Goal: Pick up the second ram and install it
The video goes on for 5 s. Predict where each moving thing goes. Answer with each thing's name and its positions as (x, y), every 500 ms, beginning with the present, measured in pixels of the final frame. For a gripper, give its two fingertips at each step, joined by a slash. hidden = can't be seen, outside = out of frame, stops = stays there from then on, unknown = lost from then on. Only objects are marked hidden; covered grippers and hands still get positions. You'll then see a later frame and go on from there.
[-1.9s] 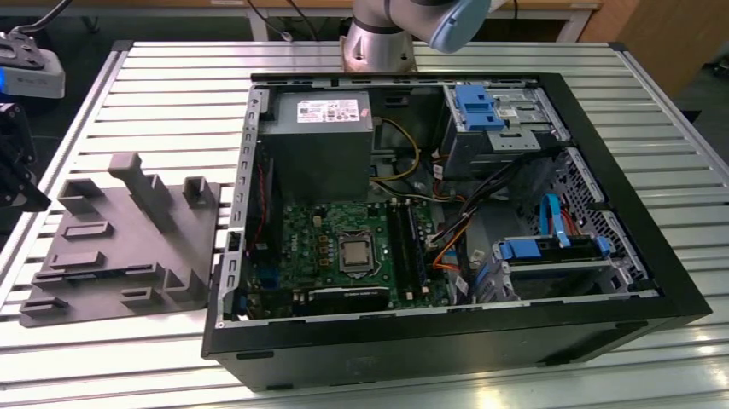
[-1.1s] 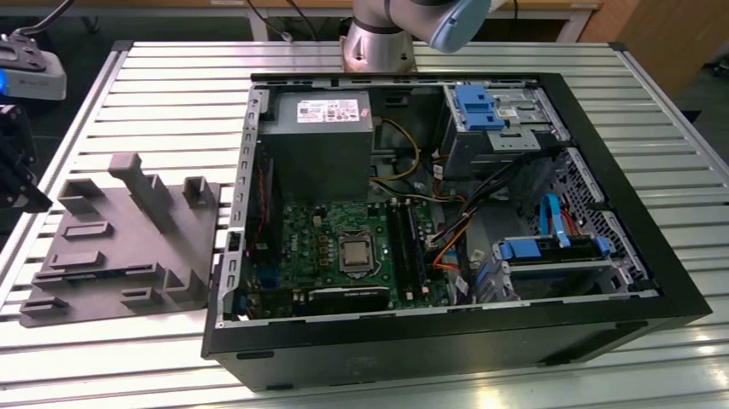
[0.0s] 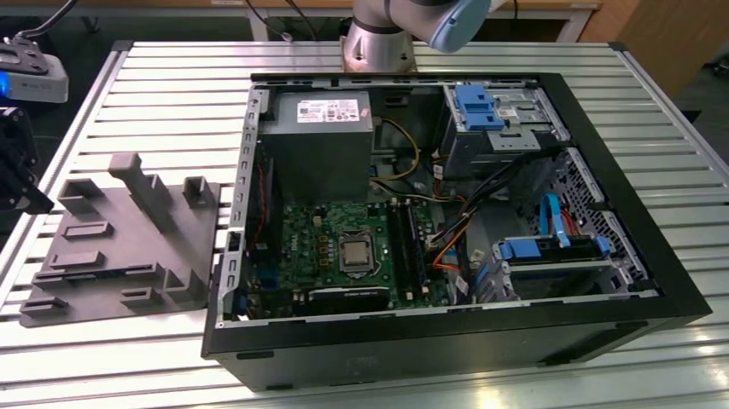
gripper: (43, 215)/(43, 216) (45, 217)/(44, 217) (45, 217)/(45, 218) (48, 220)/(48, 221) (48, 222)/(48, 223) (49, 224)/(49, 225) (50, 227)/(50, 228) (51, 230)/(51, 230) stops

